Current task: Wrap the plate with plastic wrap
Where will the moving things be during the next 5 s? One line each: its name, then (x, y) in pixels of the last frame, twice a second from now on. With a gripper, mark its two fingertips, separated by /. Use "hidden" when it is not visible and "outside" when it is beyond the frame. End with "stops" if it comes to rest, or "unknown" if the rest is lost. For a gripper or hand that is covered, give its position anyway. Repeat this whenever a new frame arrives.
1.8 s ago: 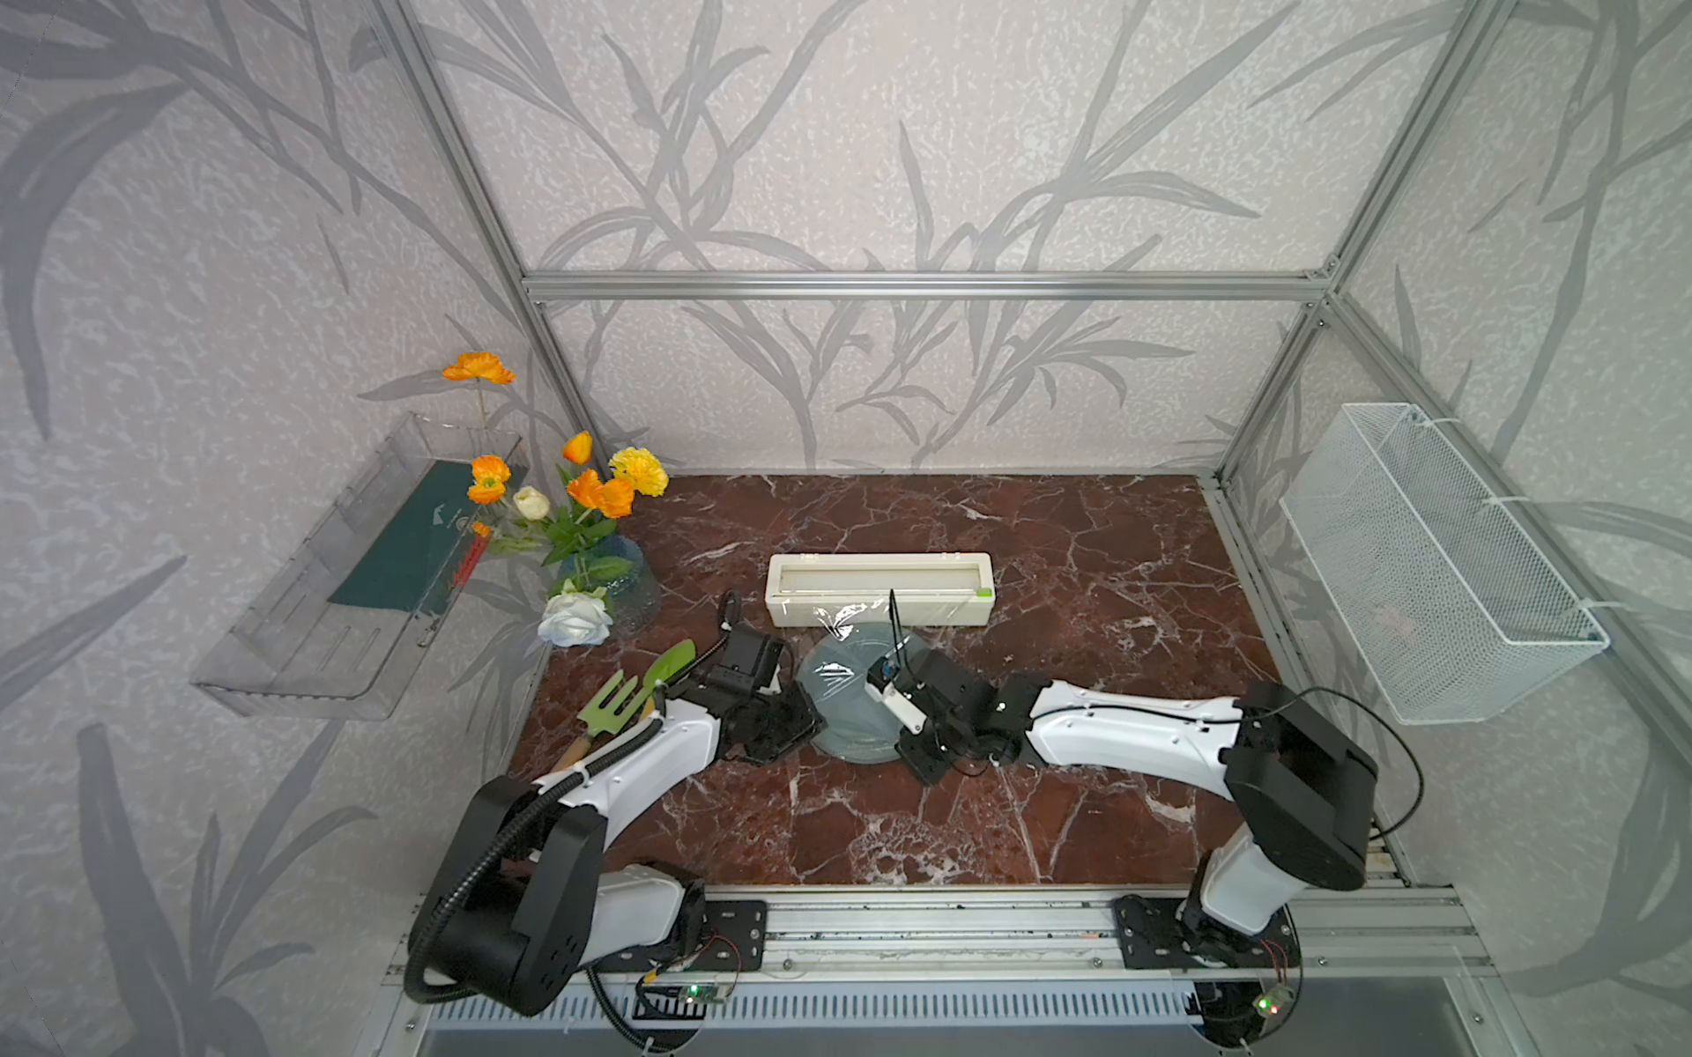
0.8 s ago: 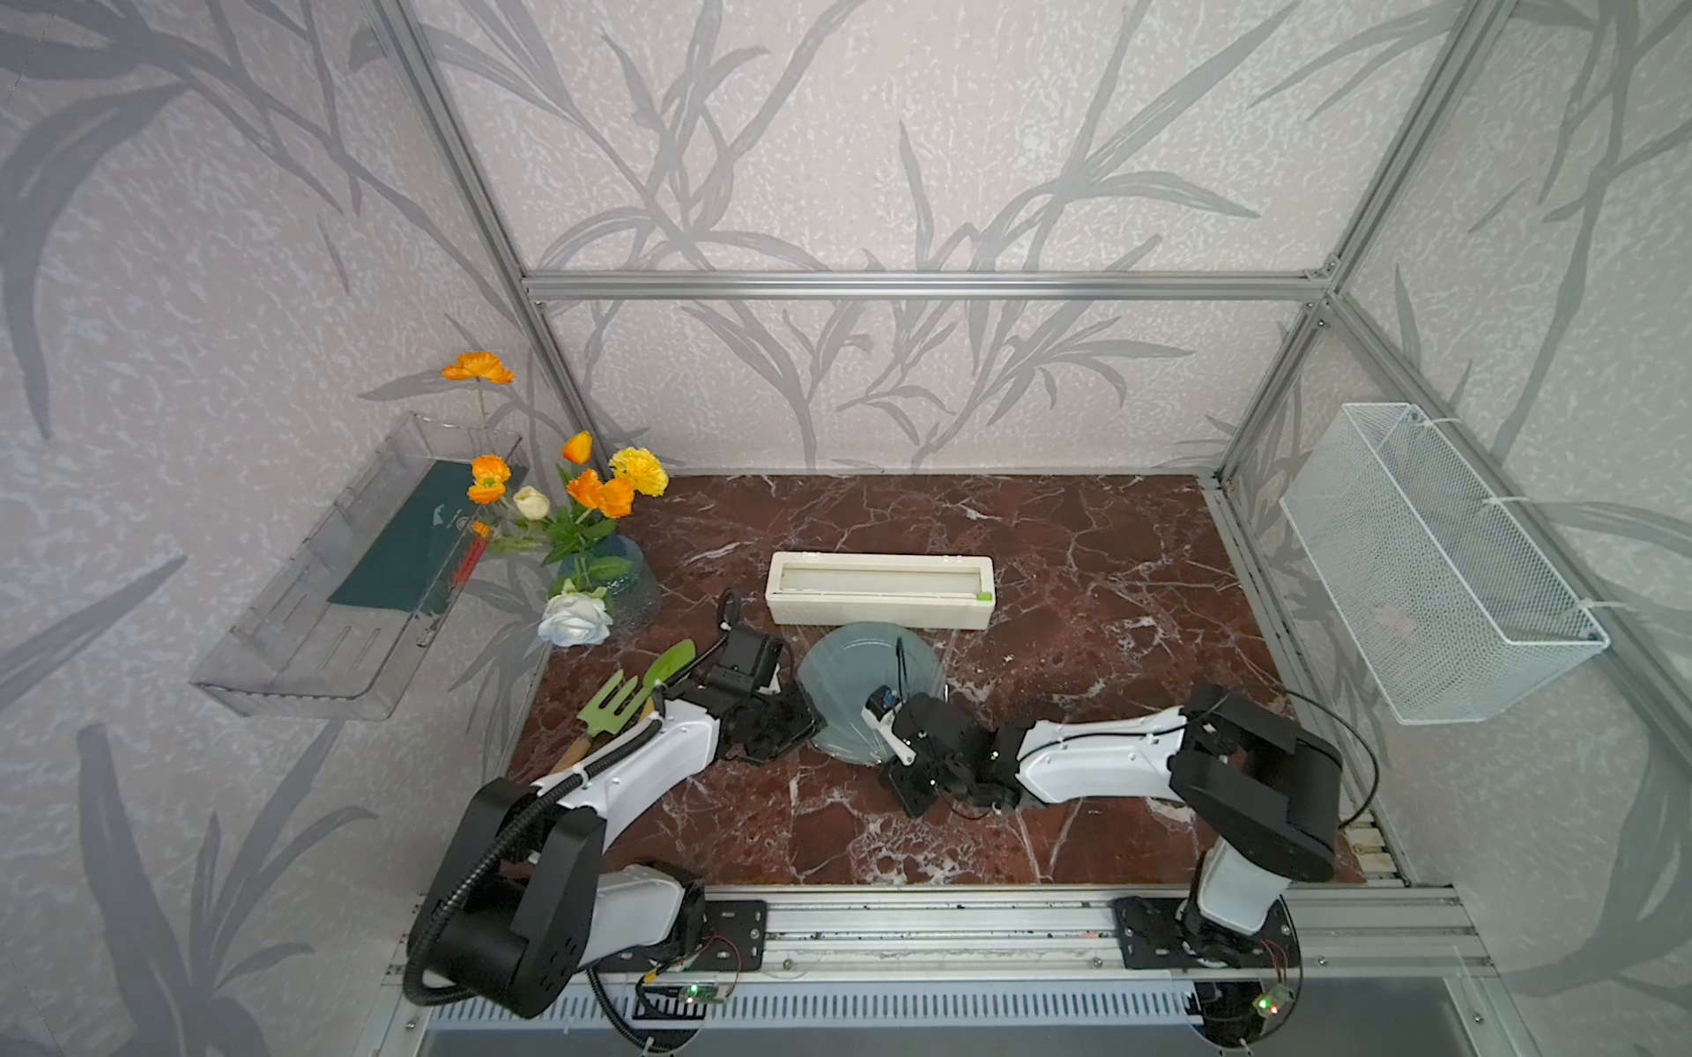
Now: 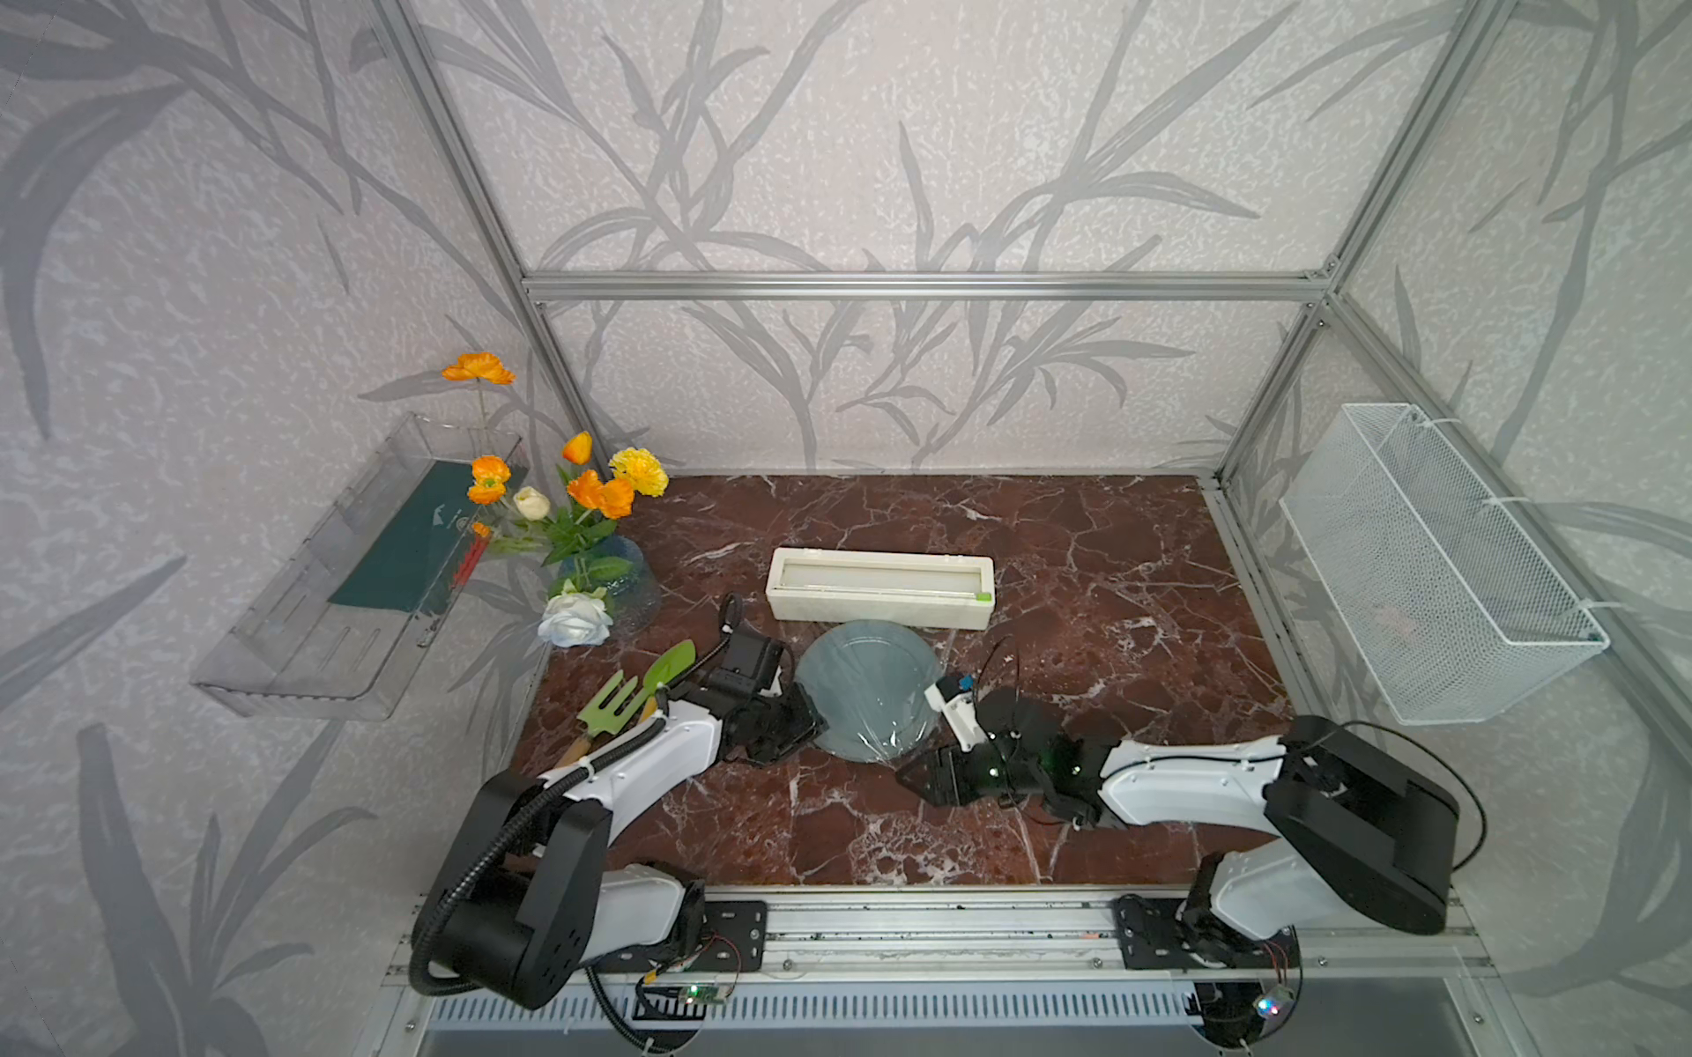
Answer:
robot's left gripper: (808, 739)/(825, 726) (808, 739)/(825, 727) (809, 742)/(824, 730) (792, 729)/(813, 715) (745, 596)/(781, 571) (755, 588)/(782, 563) (774, 591)/(795, 565) (773, 568)/(793, 544) (764, 555)/(788, 532) (768, 566)/(791, 542) (774, 569)/(797, 545)
robot's right gripper: (898, 778)/(923, 769) (883, 744)/(901, 752) (891, 732)/(899, 737) (932, 734)/(947, 742) (953, 621)/(992, 622) (946, 620)/(985, 617) (939, 611)/(974, 612) (937, 586)/(972, 587) (955, 557)/(994, 554) stops

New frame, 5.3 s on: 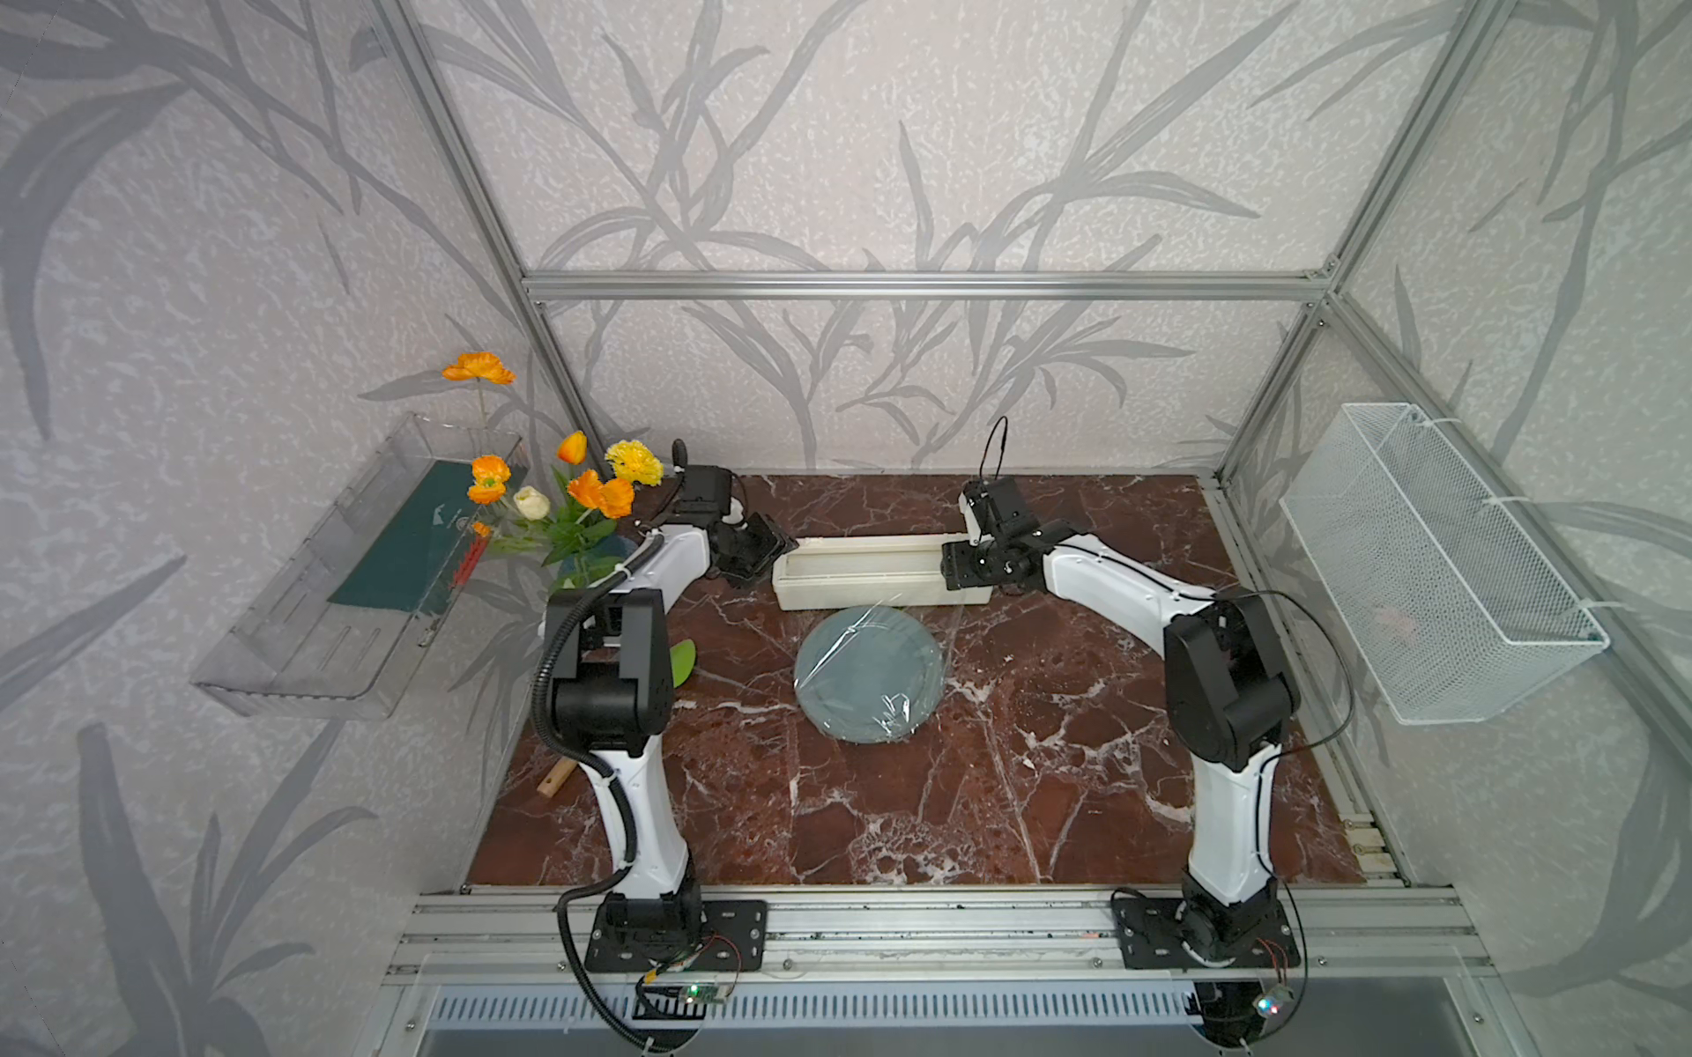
cream plastic wrap dispenser box: (883, 571) (875, 571) (898, 572) (919, 574) stops
robot's left gripper: (776, 567)/(798, 544) (773, 564)/(795, 541) (768, 560)/(788, 538) (805, 573)/(824, 551) (803, 568)/(823, 546) (807, 564)/(827, 542) (812, 561)/(832, 540) (815, 561)/(836, 540) (803, 556)/(823, 536) (816, 564)/(835, 545) (805, 565)/(834, 545)
robot's right gripper: (939, 570)/(979, 566) (904, 572)/(944, 567) (860, 567)/(899, 561) (812, 592)/(850, 585) (940, 566)/(977, 566) (952, 577)/(989, 576) (956, 584)/(995, 583) (948, 580)/(985, 581) (911, 576)/(948, 576) (846, 576)/(881, 576) (865, 579)/(905, 575)

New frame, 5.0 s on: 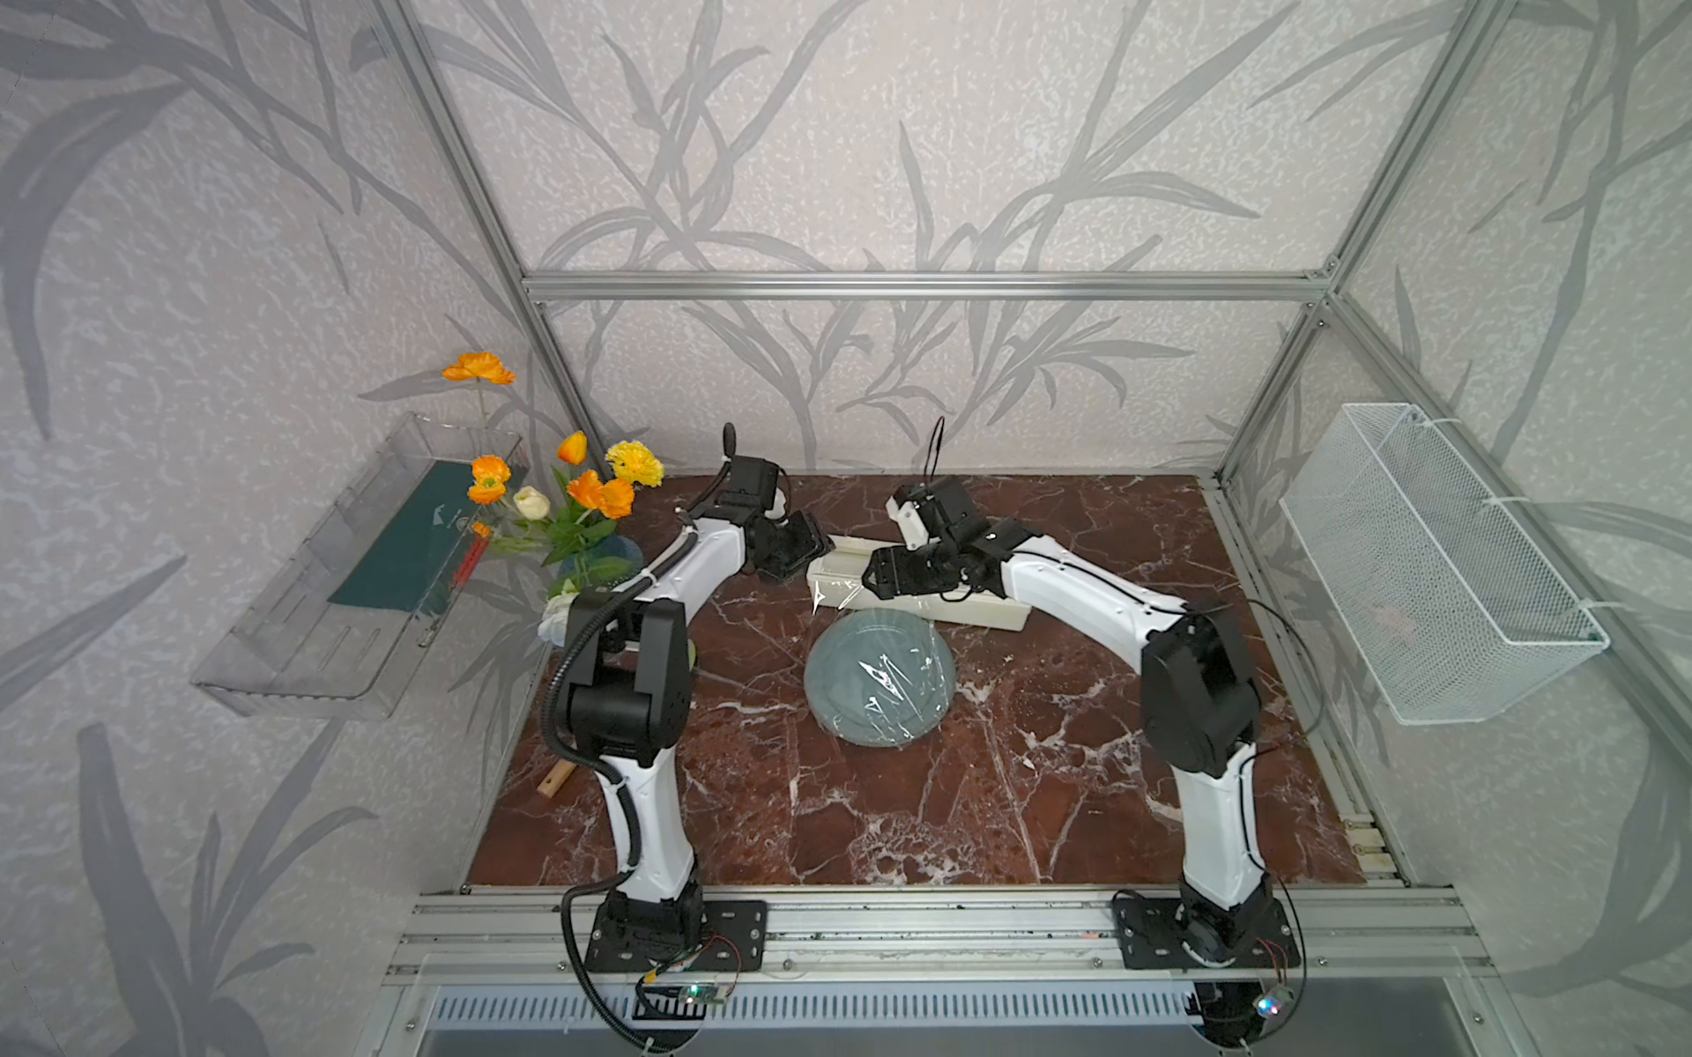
cream plastic wrap dispenser box: (923, 581) (923, 584) (923, 584) (923, 584) (922, 584) (921, 582) (919, 581) (917, 581) (914, 581) (899, 580) (886, 580)
small green slide cutter: hidden (875, 579) hidden hidden hidden (833, 571) (833, 571) hidden hidden hidden hidden
robot's left gripper: (805, 565)/(834, 545) (835, 568)/(875, 565) (838, 571)/(880, 573) (841, 570)/(878, 573) (834, 568)/(868, 572) (786, 563)/(816, 563) (769, 560)/(816, 557) (801, 573)/(845, 572) (797, 571)/(827, 572) (782, 568)/(790, 568) (765, 560)/(772, 559)
robot's right gripper: (865, 579)/(905, 575) (993, 598)/(1038, 600) (996, 591)/(1042, 590) (994, 591)/(1041, 591) (992, 588)/(1038, 588) stops

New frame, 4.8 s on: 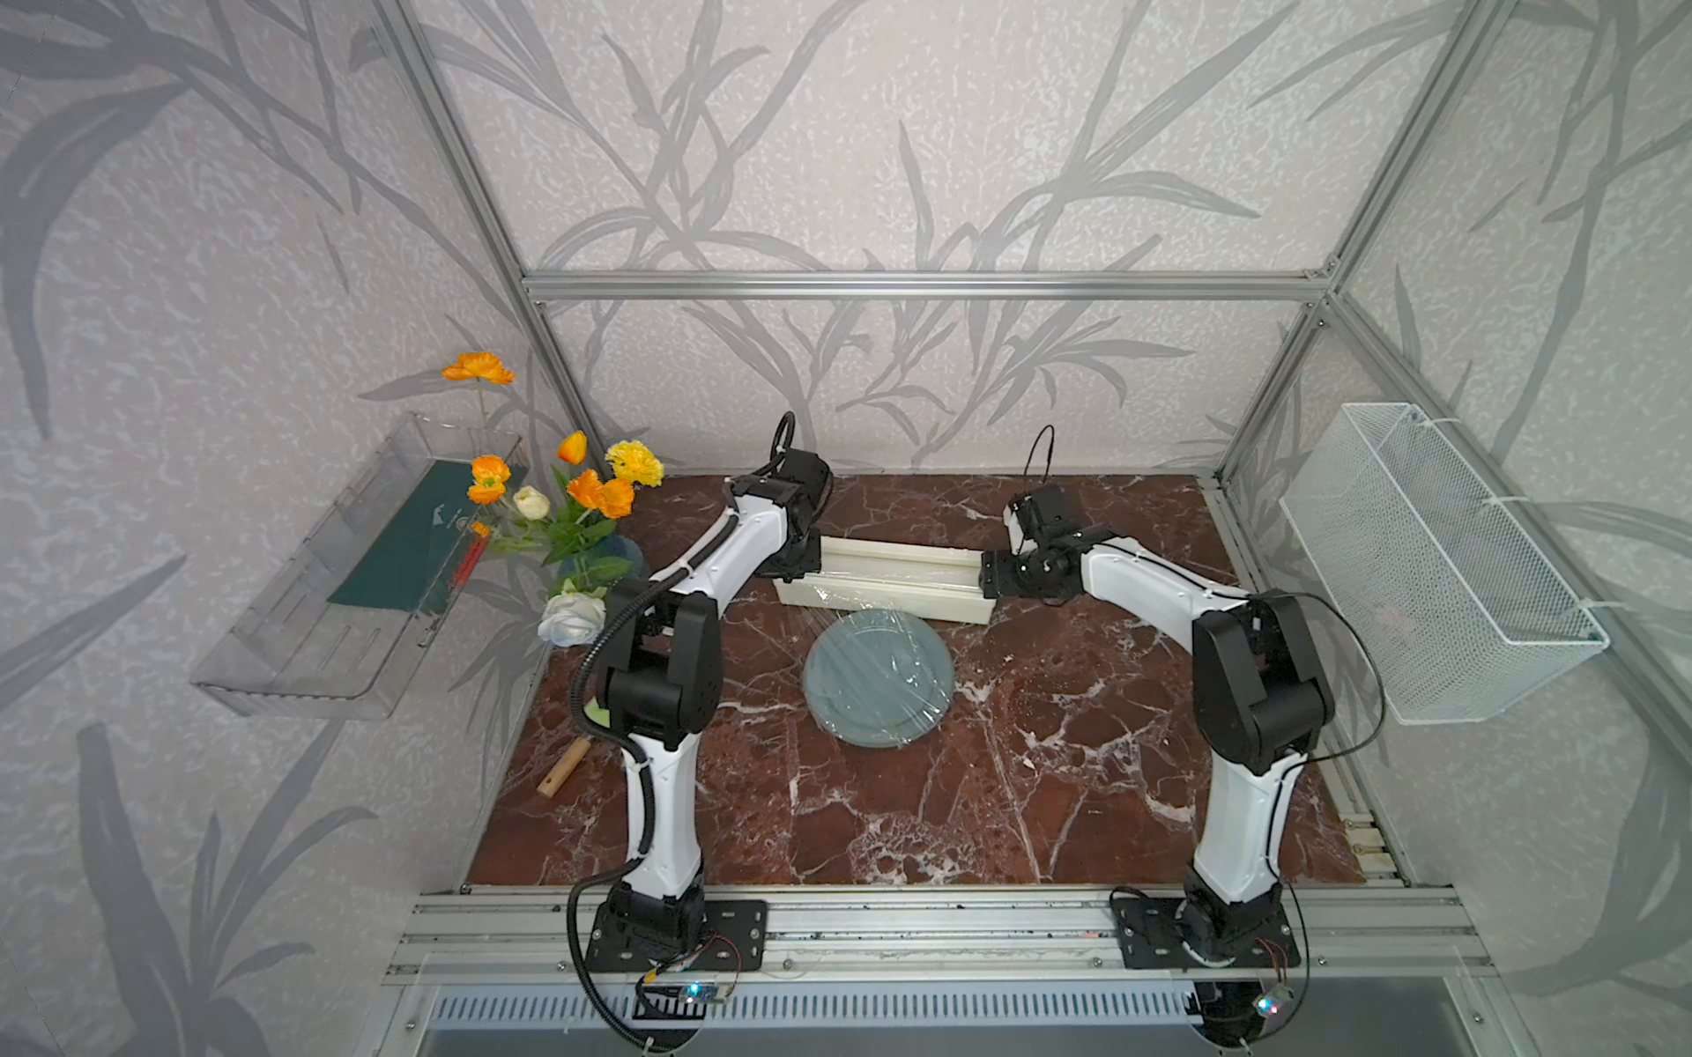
cream plastic wrap dispenser box: (888, 579) (883, 581) (881, 574) (878, 544) stops
robot's left gripper: (776, 569)/(784, 569) (728, 557)/(771, 552) (770, 604)/(814, 592) (789, 571)/(827, 558) (769, 621)/(809, 609) (783, 623)/(813, 612) (797, 623)/(804, 620) (810, 609)/(812, 608) (808, 612)/(809, 611) (799, 617)/(815, 614) (789, 621)/(817, 615)
robot's right gripper: (983, 582)/(1028, 582) (961, 611)/(1005, 609) (919, 618)/(957, 620) (913, 572)/(942, 572) (886, 627)/(912, 618) (879, 631)/(901, 623) (895, 627)/(897, 627) (922, 613)/(924, 612) (933, 610)/(934, 609) (939, 633)/(950, 629) (955, 640)/(983, 633)

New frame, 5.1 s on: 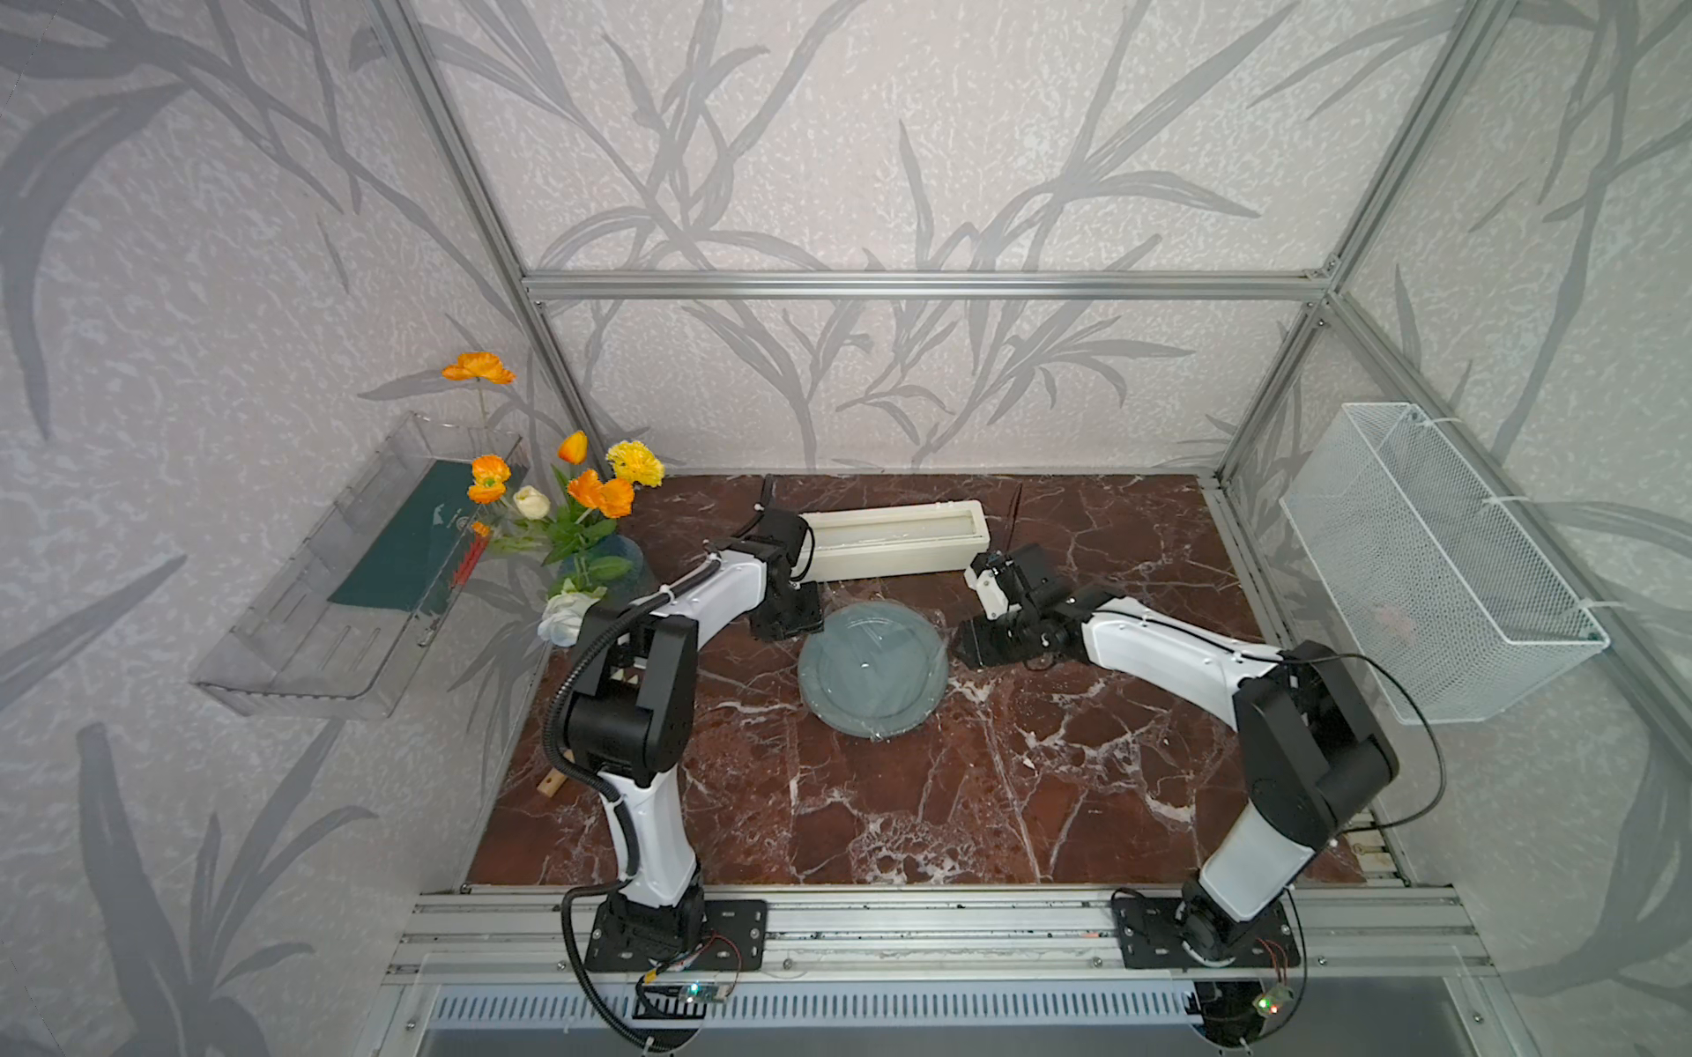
robot's left gripper: (791, 634)/(819, 627) (799, 652)/(825, 644) (807, 656)/(829, 649) (809, 668)/(830, 662) (811, 672)/(831, 665) (805, 676)/(829, 668) (795, 642)/(828, 633) (794, 648)/(827, 638) stops
robot's right gripper: (952, 652)/(980, 648) (919, 673)/(944, 667) (930, 675)/(946, 670) (945, 667)/(947, 667) (964, 660)/(965, 659) (962, 660)/(984, 657) (952, 676)/(979, 676) (940, 681)/(965, 682) (913, 648)/(938, 646) (920, 637)/(947, 632) (926, 642)/(956, 636)

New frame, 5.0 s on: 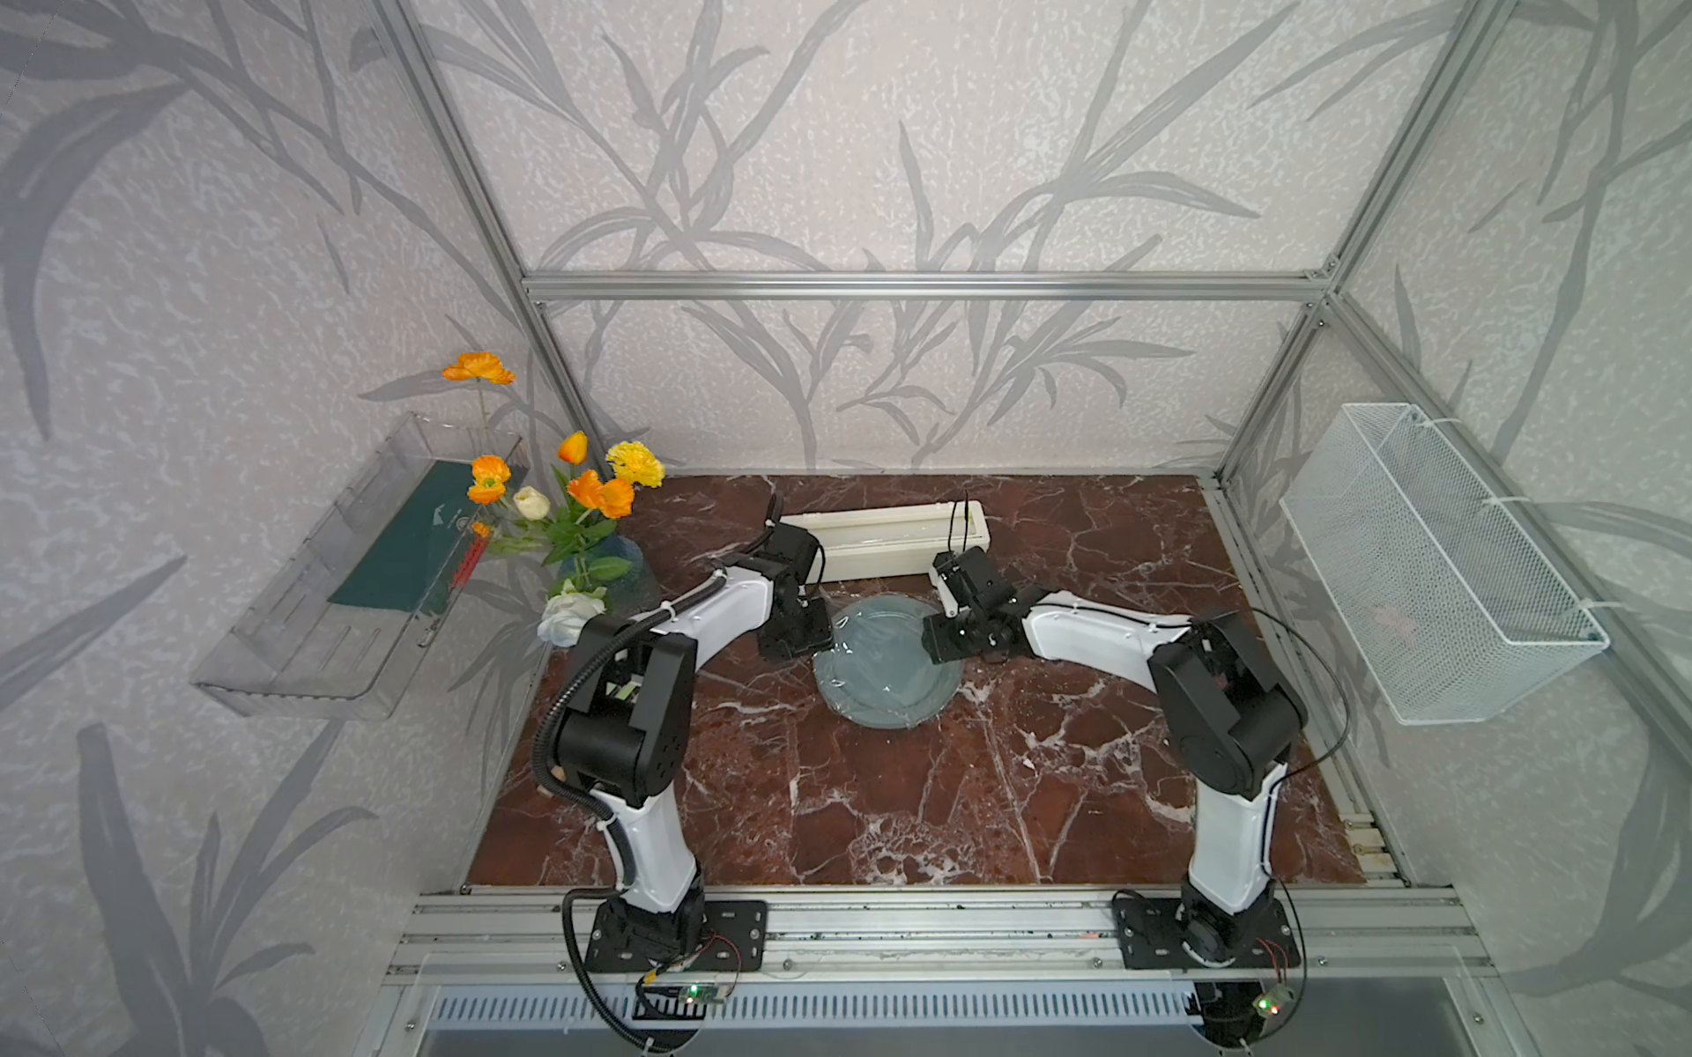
grey-green round plate: (888, 661) (891, 658) (891, 658) (891, 658) (888, 653) (896, 641) (898, 635) (906, 628) (901, 626) (898, 623) (897, 608)
clear plastic wrap sheet: (888, 661) (891, 658) (891, 658) (891, 658) (888, 653) (896, 641) (898, 635) (906, 628) (901, 626) (898, 623) (897, 608)
robot's left gripper: (800, 655)/(830, 646) (804, 661)/(832, 653) (805, 662)/(835, 653) (807, 662)/(837, 653) (819, 669)/(841, 661) (838, 667)/(850, 660) (830, 667)/(853, 656) (808, 596)/(833, 580) (828, 574)/(838, 564) (823, 572)/(823, 571) (828, 586)/(834, 580)
robot's right gripper: (926, 642)/(956, 636) (927, 647)/(961, 640) (924, 649)/(963, 640) (929, 656)/(965, 648) (921, 642)/(946, 648) (923, 620)/(937, 633) (921, 634)/(925, 638) (939, 616)/(941, 620) (935, 612)/(936, 615) stops

